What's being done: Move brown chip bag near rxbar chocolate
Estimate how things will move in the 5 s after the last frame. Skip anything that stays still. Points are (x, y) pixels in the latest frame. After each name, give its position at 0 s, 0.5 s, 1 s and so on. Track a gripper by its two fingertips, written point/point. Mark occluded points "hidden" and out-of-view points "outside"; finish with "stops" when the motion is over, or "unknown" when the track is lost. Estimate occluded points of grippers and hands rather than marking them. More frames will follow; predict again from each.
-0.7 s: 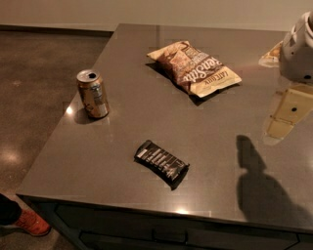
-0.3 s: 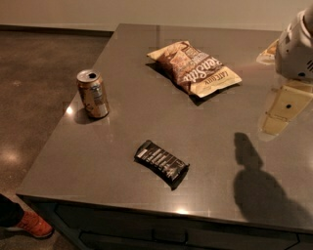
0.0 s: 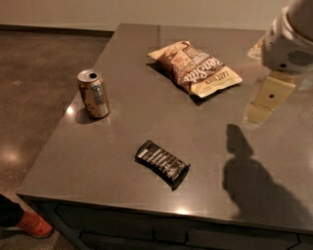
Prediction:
brown chip bag: (193, 68) (193, 68) (193, 68) (193, 68) (193, 68) (193, 68) (192, 67) (193, 67) (198, 70) (204, 75) (209, 89)
robot gripper: (250, 126)/(249, 55) (222, 107)/(231, 48) (208, 94)/(221, 47) (202, 84)/(215, 49) (196, 74)/(209, 50) (195, 81)/(206, 59) (193, 81)/(201, 66) (195, 80)/(200, 71) (200, 79)/(204, 73) (207, 83)/(210, 77) (212, 96)/(214, 90)

